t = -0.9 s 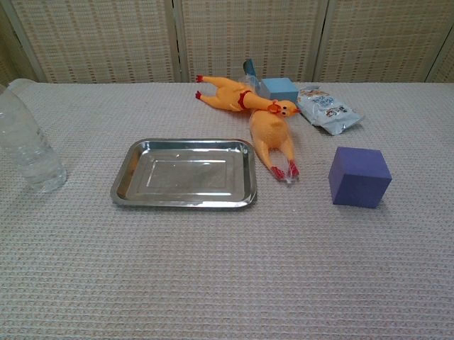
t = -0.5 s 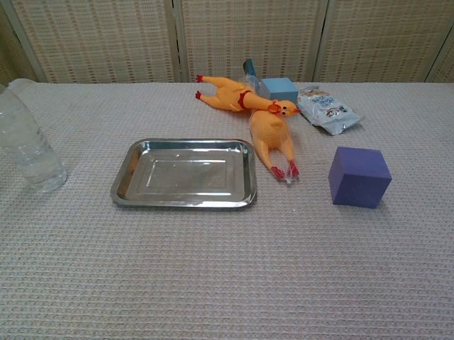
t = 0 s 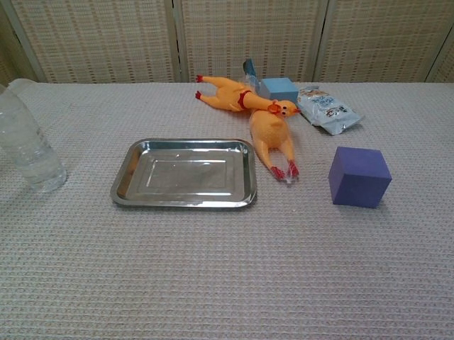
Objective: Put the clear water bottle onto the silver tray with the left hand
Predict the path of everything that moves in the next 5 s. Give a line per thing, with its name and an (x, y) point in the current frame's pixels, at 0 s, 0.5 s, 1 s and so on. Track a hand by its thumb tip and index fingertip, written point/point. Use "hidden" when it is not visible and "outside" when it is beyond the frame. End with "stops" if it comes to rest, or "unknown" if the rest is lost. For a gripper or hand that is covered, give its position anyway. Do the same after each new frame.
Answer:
clear water bottle: (23, 137) (28, 132) (29, 134) (26, 129) (13, 122) (19, 116) (29, 94) (28, 73) (41, 90) (57, 111) (107, 115)
left robot hand: outside (15, 135)/(6, 91) (26, 139)/(26, 104) (29, 136)/(35, 108) (23, 128)/(29, 100) outside (23, 95)/(30, 66) (17, 69)/(24, 39) (38, 94)/(46, 65) (59, 120)/(69, 90) (110, 125)/(121, 95)

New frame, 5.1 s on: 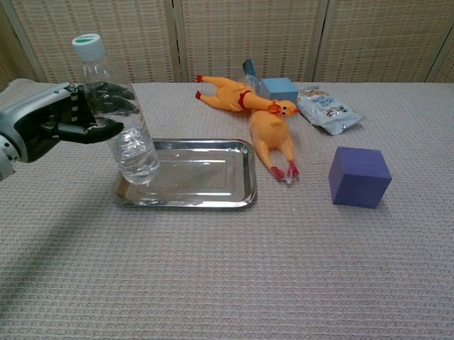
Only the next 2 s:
clear water bottle: (119, 115) (147, 131) stops
left robot hand: (122, 125)/(133, 95) (150, 139)/(157, 109) (148, 142)/(149, 96) (132, 145)/(138, 93) (10, 108)/(0, 67)

